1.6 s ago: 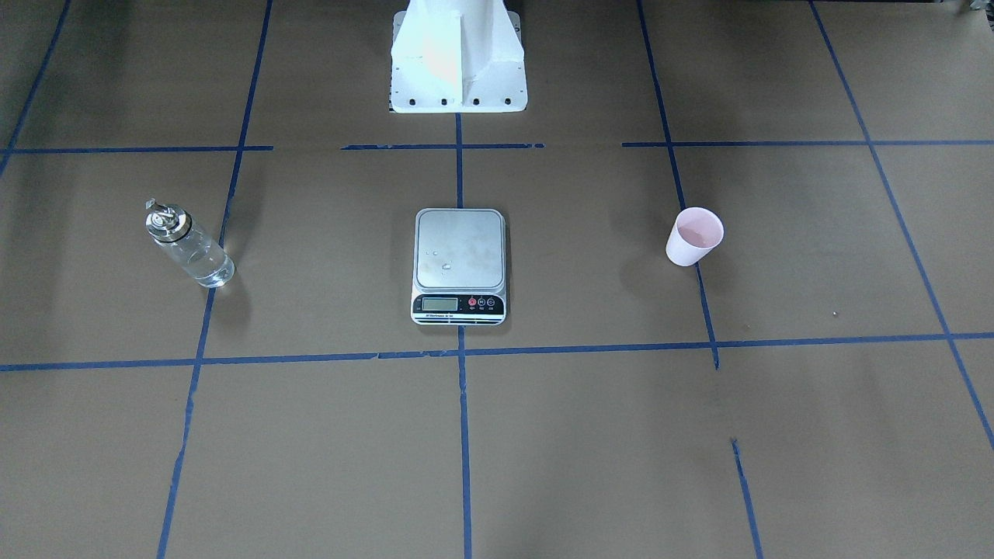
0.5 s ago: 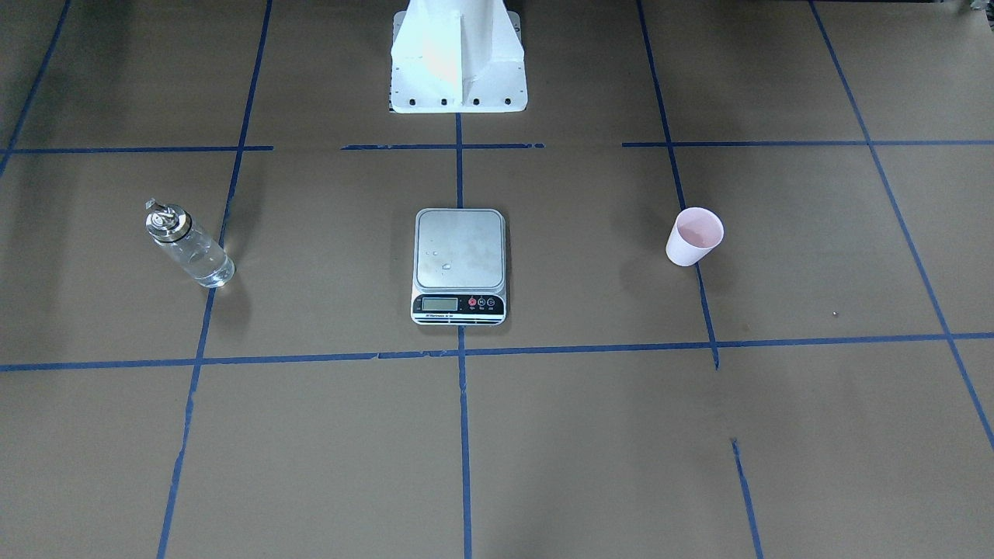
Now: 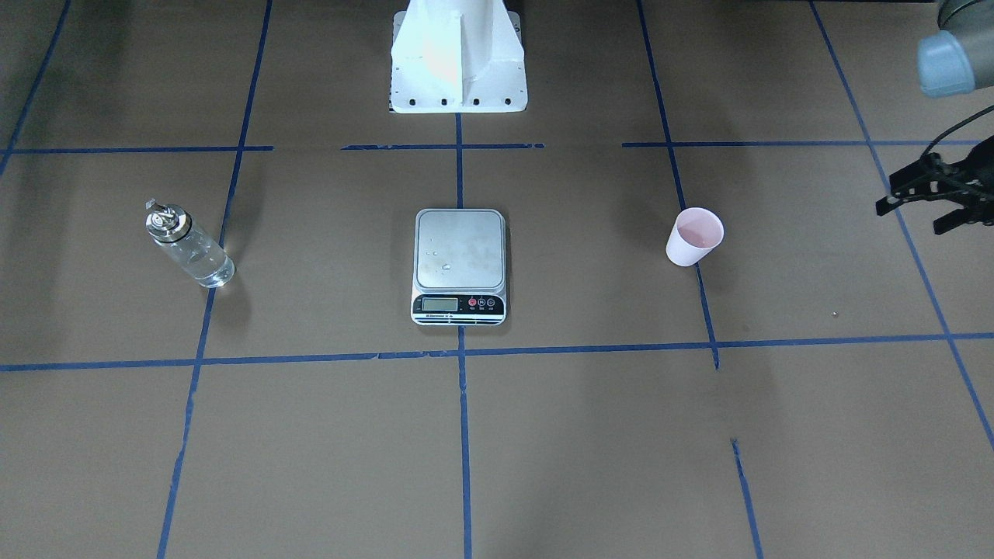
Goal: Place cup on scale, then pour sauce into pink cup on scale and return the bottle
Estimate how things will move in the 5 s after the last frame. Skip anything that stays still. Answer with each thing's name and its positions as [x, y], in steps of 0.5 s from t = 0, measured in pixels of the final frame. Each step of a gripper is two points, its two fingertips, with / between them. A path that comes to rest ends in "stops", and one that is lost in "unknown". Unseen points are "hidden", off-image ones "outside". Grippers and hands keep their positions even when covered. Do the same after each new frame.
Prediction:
pink cup: [694, 236] [694, 236] [694, 236] [694, 236] [693, 236] [678, 236] [592, 236] [506, 236] [459, 237] stops
robot's left gripper: [934, 229]/[880, 211] [812, 235]/[759, 225] [763, 231]/[713, 221] [743, 230]/[701, 222] [726, 233]/[709, 230] [710, 236]/[708, 236] [626, 232]/[625, 232] [500, 218]/[498, 218] [482, 228]/[480, 229] [490, 226]/[472, 227] [485, 211]/[464, 211]

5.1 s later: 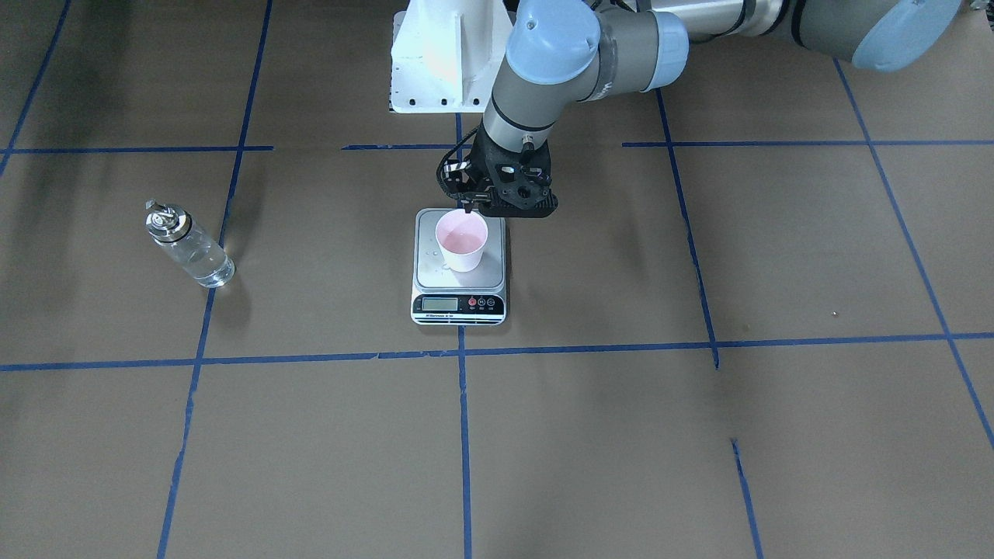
robot's left gripper: [486, 210]/[465, 210] [492, 213]/[471, 213] [493, 214]/[472, 213] [494, 214]/[473, 214] [496, 215]/[475, 215] [508, 215]/[488, 215] [517, 218]/[496, 219] [522, 222]/[501, 222] stops
robot's right gripper: outside [43, 204]/outside [95, 188]/[39, 215] [131, 177]/[68, 198] [172, 172]/[110, 190] [196, 180]/[132, 192] [214, 201]/[153, 207] [224, 214]/[166, 217] [229, 229]/[171, 231] [228, 237]/[170, 238] [225, 243]/[167, 243]

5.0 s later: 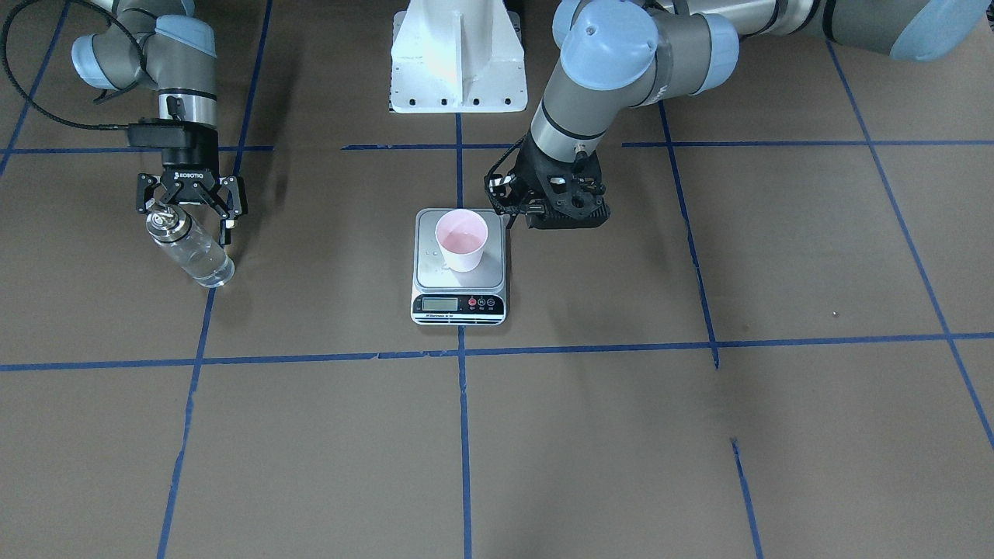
clear glass bottle with metal spout: [191, 247] [191, 247] [191, 247] [191, 247] [194, 247] [198, 246] [203, 245] [238, 238] [282, 228] [326, 218] [337, 220]
robot's left gripper: [526, 225]/[505, 225] [526, 224]/[506, 225] [531, 226]/[510, 226] [530, 225]/[510, 225] [531, 224]/[510, 225] [532, 224]/[511, 225] [534, 221]/[514, 221] [582, 225]/[562, 225] [656, 248]/[635, 247] [709, 260]/[687, 258] [761, 266]/[738, 262]
robot's right gripper: [225, 243]/[167, 243] [228, 245]/[170, 245] [230, 250]/[172, 249] [227, 255]/[169, 254] [226, 264]/[170, 262] [223, 272]/[181, 270] [231, 270]/[187, 269] [261, 257]/[214, 255] [320, 242]/[277, 234] [340, 238]/[302, 230] [347, 243]/[316, 234]

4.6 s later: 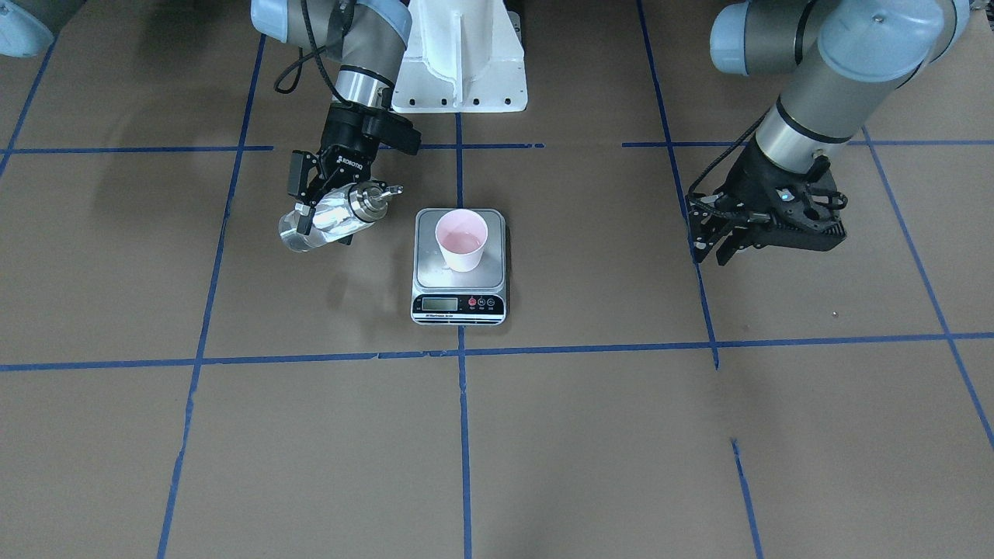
clear glass bottle with metal spout: [334, 216] [338, 221] [341, 226] [345, 231] [343, 231] [341, 231] [339, 230] [334, 227] [323, 217] [311, 209] [286, 215]
robot's left gripper: [717, 261]/[695, 259] [768, 265]/[745, 261] [783, 265]/[759, 260] stops
robot's right gripper: [342, 240]/[306, 231] [347, 243]/[317, 235] [352, 252]/[328, 243] [345, 254]/[327, 244] [341, 254]/[328, 243] [336, 255]/[329, 243] [331, 256]/[329, 243] [324, 250]/[321, 236] [307, 238]/[295, 222] [327, 234]/[291, 218] [335, 239]/[290, 232]

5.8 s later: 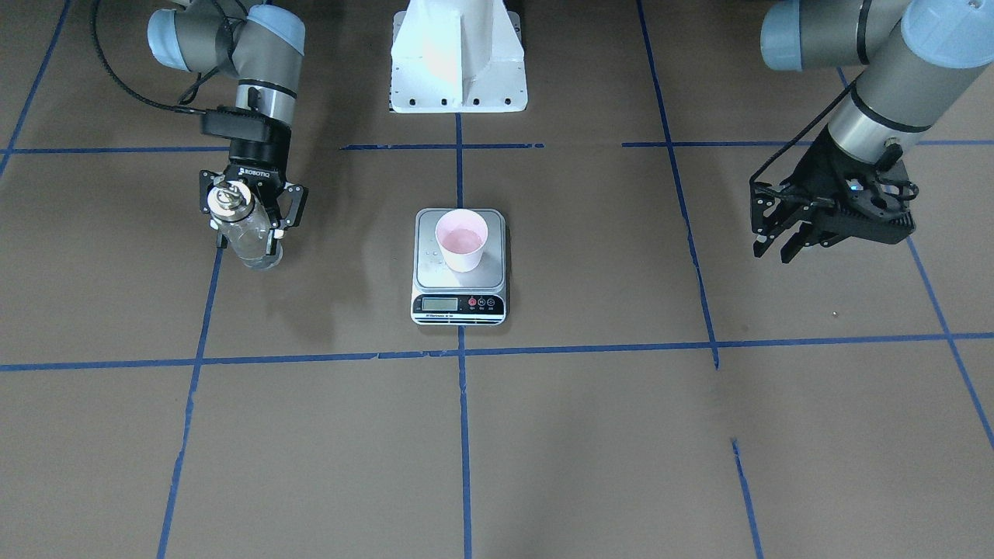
clear glass bottle with metal spout: [245, 225] [233, 230] [221, 234] [213, 238] stops
robot's left gripper: [782, 259]/[757, 254] [783, 259]/[755, 253] [783, 259]/[754, 253] [784, 259]/[754, 253] [784, 259]/[754, 253] [783, 258]/[754, 252] [784, 257]/[754, 251] [786, 252]/[756, 246] [785, 253]/[756, 247] [819, 260]/[789, 253] [905, 283]/[872, 275]
robot's right gripper: [271, 253]/[227, 247] [237, 256]/[197, 250] [236, 262]/[197, 256] [236, 265]/[197, 259] [243, 262]/[190, 253] [246, 251]/[189, 243] [244, 223]/[187, 218] [229, 209]/[172, 205] [181, 205]/[126, 203] [153, 217]/[96, 214] [106, 237]/[43, 233]

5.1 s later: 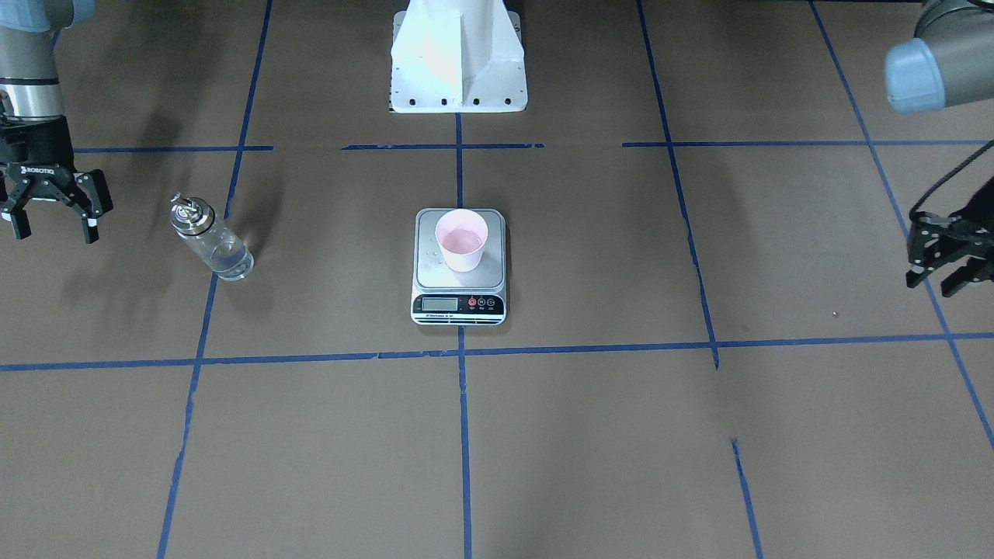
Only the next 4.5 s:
robot's left gripper: [941, 291]/[908, 283] outside outside outside outside outside outside outside outside outside
robot's right gripper: [93, 241]/[29, 237] [24, 258]/outside outside outside outside outside outside outside stops

